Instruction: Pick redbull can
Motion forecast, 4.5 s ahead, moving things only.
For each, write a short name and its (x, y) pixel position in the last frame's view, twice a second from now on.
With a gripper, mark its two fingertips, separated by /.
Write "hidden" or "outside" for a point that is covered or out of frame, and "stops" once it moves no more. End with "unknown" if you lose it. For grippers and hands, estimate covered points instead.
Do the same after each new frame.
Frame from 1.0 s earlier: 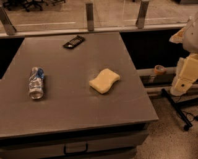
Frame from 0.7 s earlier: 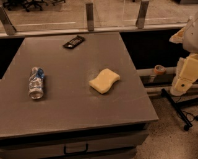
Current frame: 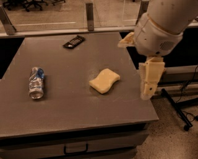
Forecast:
robot gripper: (118, 46)/(145, 99) (78, 54)/(123, 102) (52, 59)/(110, 102) (31, 55)/(95, 87) (10, 51)/(80, 72) (0, 62)/(65, 68) (0, 70)/(59, 68) (10, 71)/(61, 70) (15, 77)/(58, 75) (26, 84)/(51, 81)

